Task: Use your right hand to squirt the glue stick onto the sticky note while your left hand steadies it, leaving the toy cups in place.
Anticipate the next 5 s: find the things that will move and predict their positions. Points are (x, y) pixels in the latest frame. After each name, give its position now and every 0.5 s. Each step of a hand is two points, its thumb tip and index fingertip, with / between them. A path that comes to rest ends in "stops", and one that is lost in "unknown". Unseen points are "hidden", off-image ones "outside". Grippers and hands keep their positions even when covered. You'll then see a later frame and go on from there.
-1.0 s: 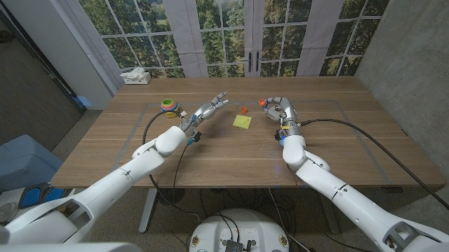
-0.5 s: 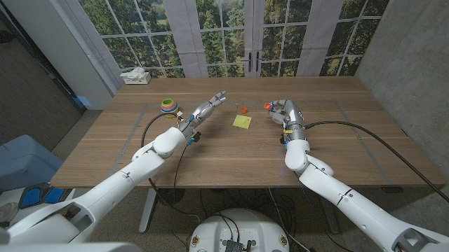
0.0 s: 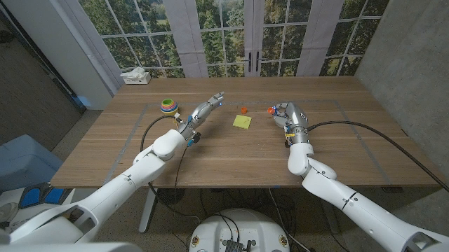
glue stick: (276, 111) (279, 114) (280, 115) (281, 118) (281, 119) (282, 120) (281, 121) (279, 119) (277, 116) (276, 114) (275, 113)
right robot hand: (274, 115)/(274, 107) (276, 119)/(275, 110) (277, 121)/(276, 113) (277, 124)/(276, 115) (278, 126)/(276, 118) (278, 127)/(276, 119) (279, 127)/(276, 120) (278, 125)/(277, 114) (276, 121)/(278, 106) (275, 115)/(279, 100) (275, 105)/(280, 95)

